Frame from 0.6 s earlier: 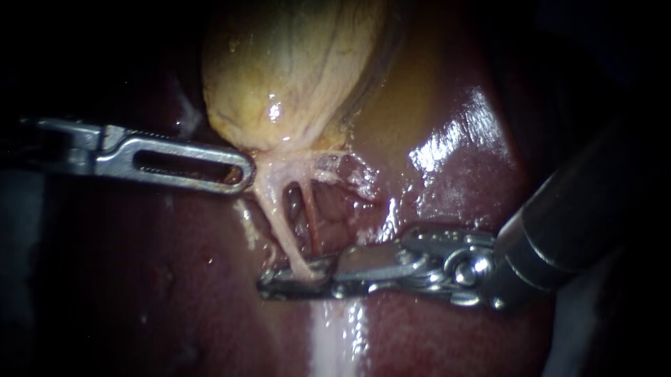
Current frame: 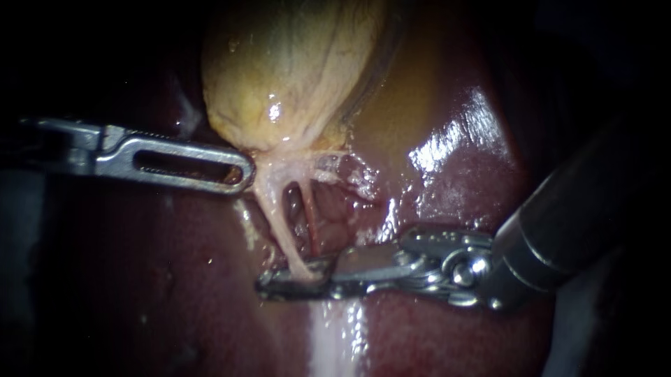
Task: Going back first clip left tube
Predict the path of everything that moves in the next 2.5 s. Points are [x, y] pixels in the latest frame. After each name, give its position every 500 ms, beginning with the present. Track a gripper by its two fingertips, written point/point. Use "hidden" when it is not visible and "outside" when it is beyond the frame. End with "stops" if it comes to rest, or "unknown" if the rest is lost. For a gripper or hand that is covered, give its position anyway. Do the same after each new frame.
pale cystic duct tube: [282, 230] [284, 230] [284, 230] [295, 230] [306, 230] [312, 229]
left gripper: [253, 168]/[252, 177] [251, 170]/[250, 179] [251, 170]/[250, 179] [269, 172]/[268, 181] [288, 174]/[286, 183] [299, 175]/[297, 184]
right gripper: [261, 276]/[258, 292] [276, 247]/[268, 304] [321, 244]/[319, 304] [353, 221]/[354, 285] [386, 198]/[390, 267] [406, 184]/[411, 256]

